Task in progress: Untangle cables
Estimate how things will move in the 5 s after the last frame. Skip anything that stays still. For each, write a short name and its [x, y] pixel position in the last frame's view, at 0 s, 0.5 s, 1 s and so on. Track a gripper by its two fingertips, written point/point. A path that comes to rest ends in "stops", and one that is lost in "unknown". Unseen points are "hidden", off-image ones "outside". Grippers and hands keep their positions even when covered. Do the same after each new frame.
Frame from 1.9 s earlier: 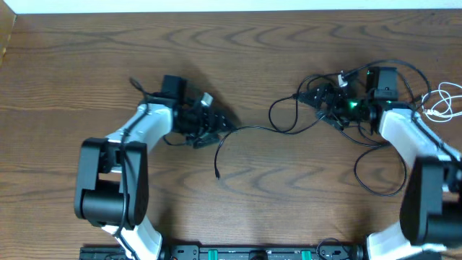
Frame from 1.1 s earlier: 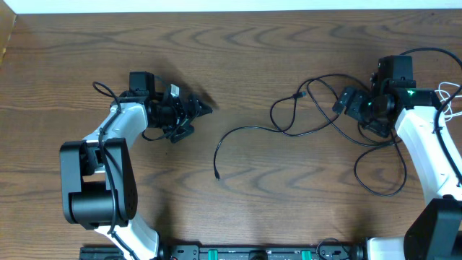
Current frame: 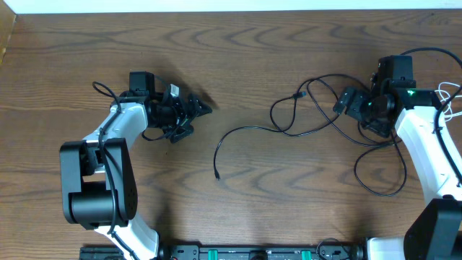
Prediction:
robot's right gripper: [337, 105]/[368, 123] [337, 105]/[368, 123] [337, 105]/[368, 122] [320, 100]/[355, 111] [329, 116]/[363, 123] [342, 123]/[378, 125] [339, 140]/[381, 130] [328, 147]/[369, 135] [325, 152]/[364, 142] stops

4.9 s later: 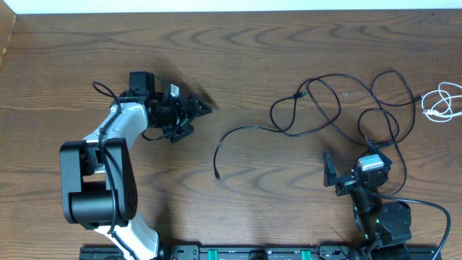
robot's left gripper: [193, 128]/[210, 110] [193, 128]/[210, 110] [193, 128]/[210, 110] [193, 128]/[210, 110] [193, 128]/[210, 110] [185, 128]/[205, 111] [148, 97]/[176, 81] [140, 91]/[170, 75] [141, 93]/[170, 77] [144, 99]/[173, 86] [153, 136]/[181, 127]

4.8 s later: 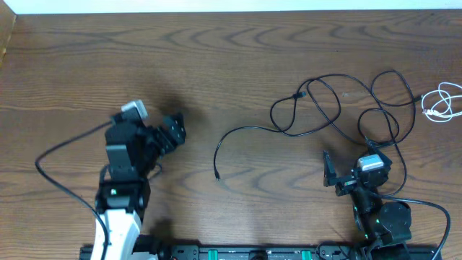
robot's left gripper: [153, 127]/[181, 116] [150, 138]/[179, 132] [141, 131]/[173, 129] [139, 135]/[171, 138] [144, 139]/[175, 141] [149, 147]/[178, 145] [149, 147]/[178, 145] [132, 151]/[162, 142] [124, 156]/[154, 143] [127, 160]/[157, 146] [130, 161]/[160, 147]

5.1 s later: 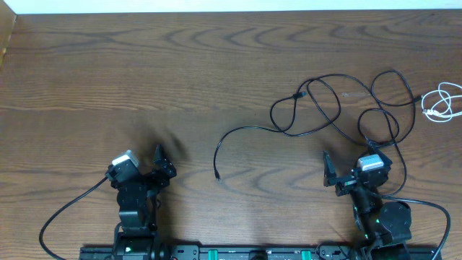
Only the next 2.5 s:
robot's left gripper: [130, 161]/[160, 147] [121, 153]/[152, 141] stops

